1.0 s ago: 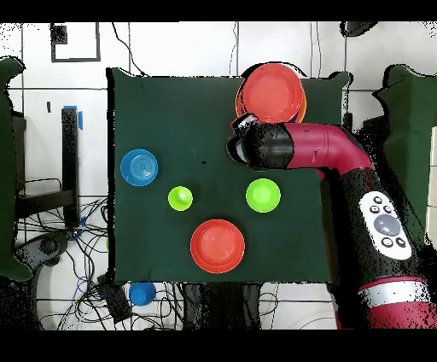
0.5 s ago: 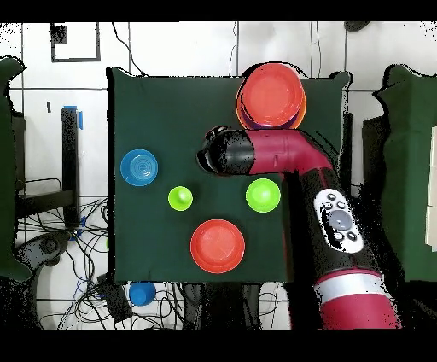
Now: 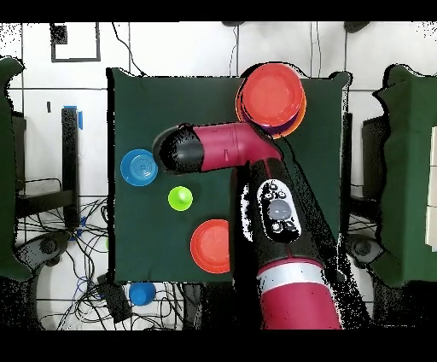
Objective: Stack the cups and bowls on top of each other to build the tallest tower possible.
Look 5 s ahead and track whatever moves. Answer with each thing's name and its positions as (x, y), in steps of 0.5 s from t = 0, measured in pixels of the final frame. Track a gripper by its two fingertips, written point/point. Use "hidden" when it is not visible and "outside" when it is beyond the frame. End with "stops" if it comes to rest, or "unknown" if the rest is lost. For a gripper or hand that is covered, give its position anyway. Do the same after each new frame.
gripper: (190, 135)/(200, 146) (188, 113)/(197, 125) (181, 107)/(190, 118) (173, 112)/(182, 122) (173, 109)/(183, 120) (172, 114)/(182, 125) (160, 121)/(170, 132) (159, 131)/(171, 141) (163, 137)/(175, 145) (153, 148)/(165, 155) (148, 157)/(160, 163)

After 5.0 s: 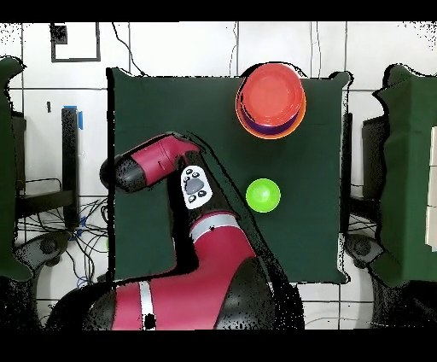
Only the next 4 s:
blue bowl: hidden (139, 167) (139, 167) (139, 167) (138, 159) (141, 150) (147, 135) (170, 117) (208, 101)
gripper: (148, 157)/(160, 163) (152, 160)/(164, 166) (153, 160)/(164, 166) (157, 164)/(161, 166) (157, 162)/(157, 163) (158, 158)/(158, 158) (166, 138)/(166, 138) (190, 127)/(190, 127) (229, 113)/(229, 113)

